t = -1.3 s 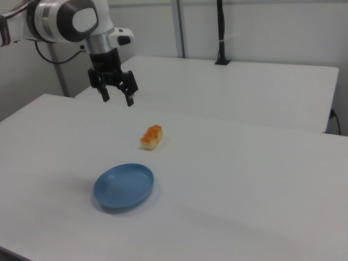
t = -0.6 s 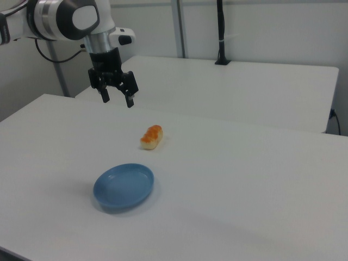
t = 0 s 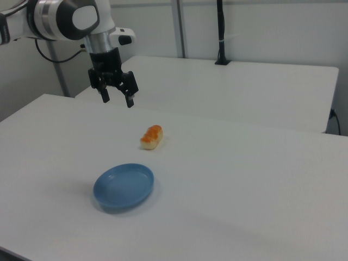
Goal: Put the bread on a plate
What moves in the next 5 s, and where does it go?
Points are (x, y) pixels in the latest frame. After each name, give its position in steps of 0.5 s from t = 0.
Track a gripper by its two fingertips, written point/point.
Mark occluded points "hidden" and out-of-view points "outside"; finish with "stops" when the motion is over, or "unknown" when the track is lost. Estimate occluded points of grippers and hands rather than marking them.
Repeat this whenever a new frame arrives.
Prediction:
orange-topped bread roll: (152, 137) (152, 137) (152, 137) (152, 137) (152, 137) (152, 137) (152, 137) (152, 137) (152, 137) (152, 137) (150, 127)
gripper: (131, 106)/(109, 102) (133, 106)/(111, 102) (133, 106)/(111, 103) (140, 104)/(118, 101) (154, 114)/(132, 111) (156, 120)/(135, 117) (158, 125)/(138, 122) (160, 130)/(142, 128) (162, 138)/(143, 136) (163, 142)/(145, 140) (160, 142)/(150, 140)

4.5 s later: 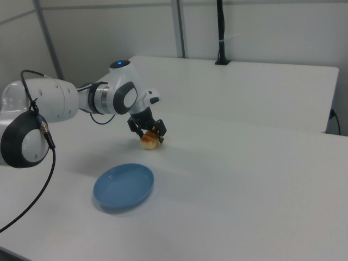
orange-topped bread roll: (152, 137) (150, 127) (148, 117) (145, 108) (133, 127) (124, 145) (118, 162) (117, 169) (118, 175) (118, 178) (118, 178)
gripper: (163, 142)/(146, 140) (160, 142)/(150, 140) (162, 122)/(152, 121) (154, 113)/(144, 112) (142, 130)/(130, 128) (131, 157)/(120, 155) (126, 170)/(114, 168) (128, 177)/(116, 175) (132, 177)/(113, 174) (133, 162)/(112, 158) (128, 119)/(107, 115)

